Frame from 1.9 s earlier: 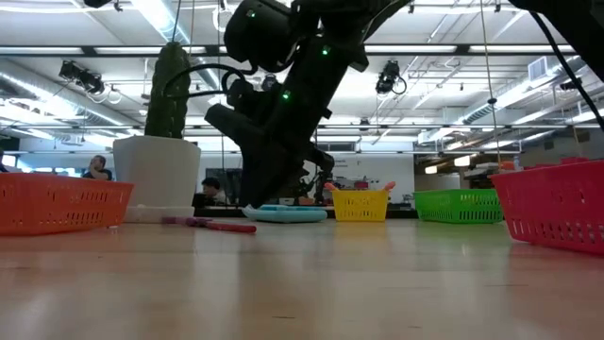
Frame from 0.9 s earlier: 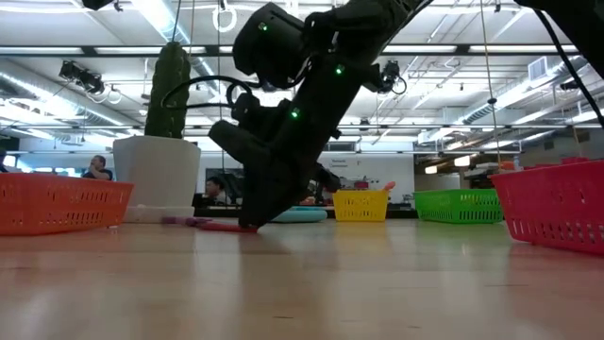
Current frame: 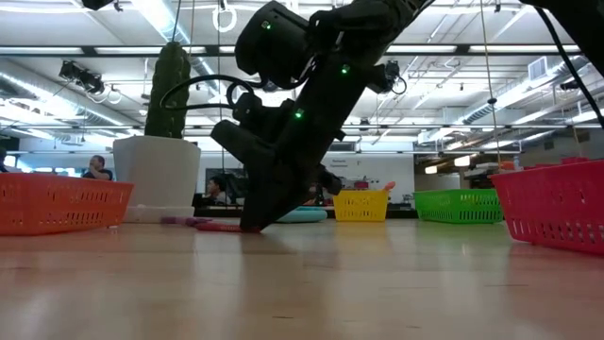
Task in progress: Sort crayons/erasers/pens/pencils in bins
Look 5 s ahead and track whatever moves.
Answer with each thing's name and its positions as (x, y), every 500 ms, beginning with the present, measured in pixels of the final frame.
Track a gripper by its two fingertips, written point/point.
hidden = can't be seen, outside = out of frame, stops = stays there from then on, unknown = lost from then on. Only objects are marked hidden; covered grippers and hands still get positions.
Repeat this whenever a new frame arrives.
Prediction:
red crayon: (228, 228) (230, 228) (259, 231) (322, 234) (373, 236) (373, 237) (374, 237) (376, 237) (443, 196) (510, 155) (578, 139)
robot's right gripper: (247, 230)/(257, 231) (252, 232)/(257, 232) (288, 238)/(291, 238) (390, 247)/(390, 246) (392, 219)/(395, 217) (356, 222)/(362, 220) (378, 248)/(383, 246) (375, 243)/(377, 243) (390, 179)/(391, 180) (469, 115)/(469, 116) outside

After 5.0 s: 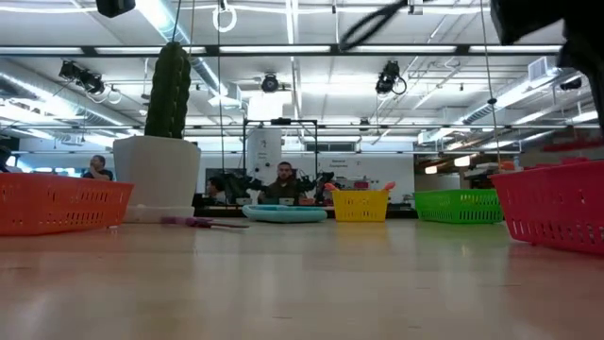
robot's left gripper: outside outside outside outside outside outside (127, 11)/(127, 10) (141, 11)/(141, 11) (146, 26)/(146, 26) (147, 43)/(147, 43) (146, 53)/(146, 53)
robot's right gripper: outside outside outside outside (551, 79)/(553, 83) outside outside (419, 29)/(419, 29) (468, 73)/(468, 74) (475, 89)/(475, 89) (472, 82)/(472, 83)

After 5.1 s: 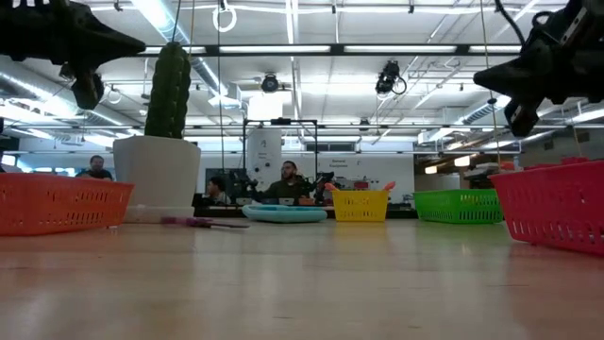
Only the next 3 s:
robot's left gripper: (146, 49)/(146, 48) (154, 37)/(154, 37) (155, 46)/(154, 46) (160, 79)/(158, 75) stops

